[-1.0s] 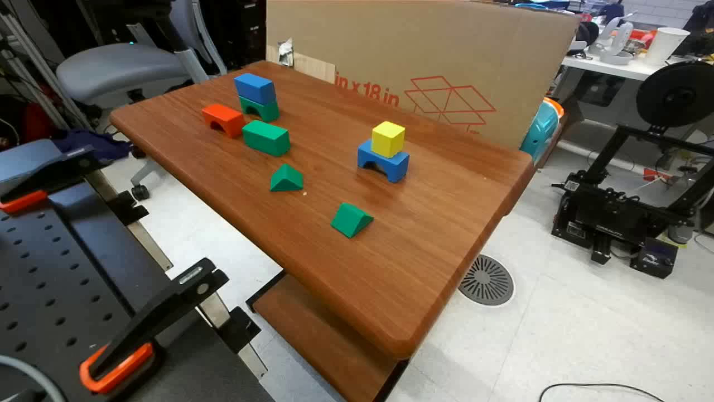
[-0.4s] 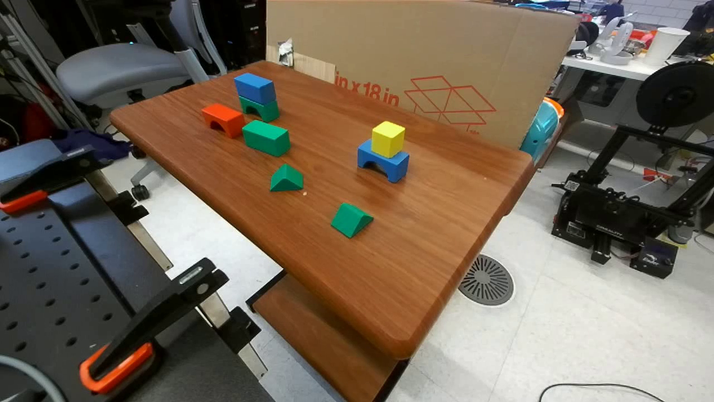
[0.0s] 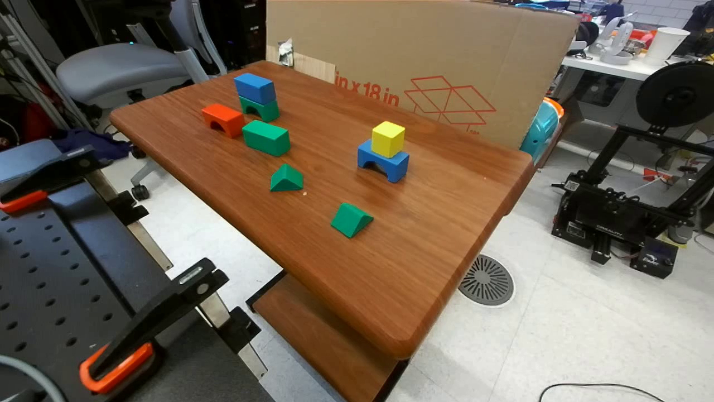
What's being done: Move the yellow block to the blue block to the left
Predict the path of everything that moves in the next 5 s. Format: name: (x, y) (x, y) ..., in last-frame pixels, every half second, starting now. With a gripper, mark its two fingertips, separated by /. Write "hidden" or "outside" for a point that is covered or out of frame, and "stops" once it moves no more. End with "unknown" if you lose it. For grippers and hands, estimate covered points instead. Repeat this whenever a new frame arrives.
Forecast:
yellow cube block: (388, 138) (388, 138) (388, 138) (388, 138) (388, 138) (388, 138) (388, 138) (388, 138) (388, 138) (389, 132) (389, 121)
robot gripper: outside outside outside outside (274, 23)/(349, 45) (320, 62)/(393, 86) (332, 85)/(401, 110) (337, 106)/(402, 131) (353, 119)/(412, 141) (367, 120)/(413, 138) (377, 115)/(407, 128)

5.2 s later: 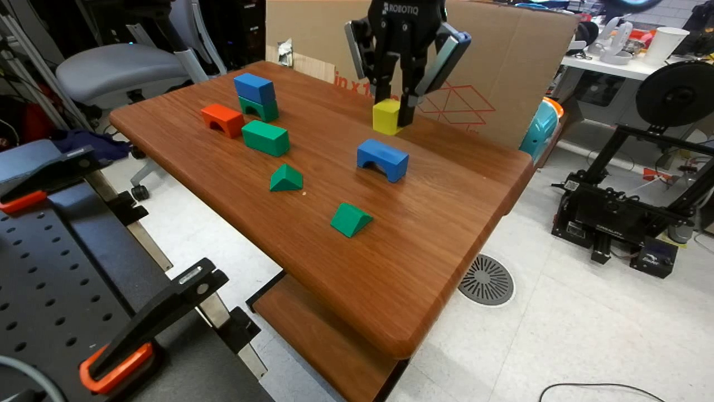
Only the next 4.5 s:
yellow cube block: (389, 116) (329, 51) (252, 33) (227, 41) (236, 52) (246, 61) (247, 64) (249, 67) stops
robot gripper: (382, 113)/(404, 124) (325, 49)/(345, 60) (247, 31)/(266, 41) (223, 38)/(239, 48) (231, 48)/(248, 58) (241, 57)/(258, 67) (241, 59)/(261, 70) (241, 60)/(264, 72) (241, 61)/(267, 74) outside

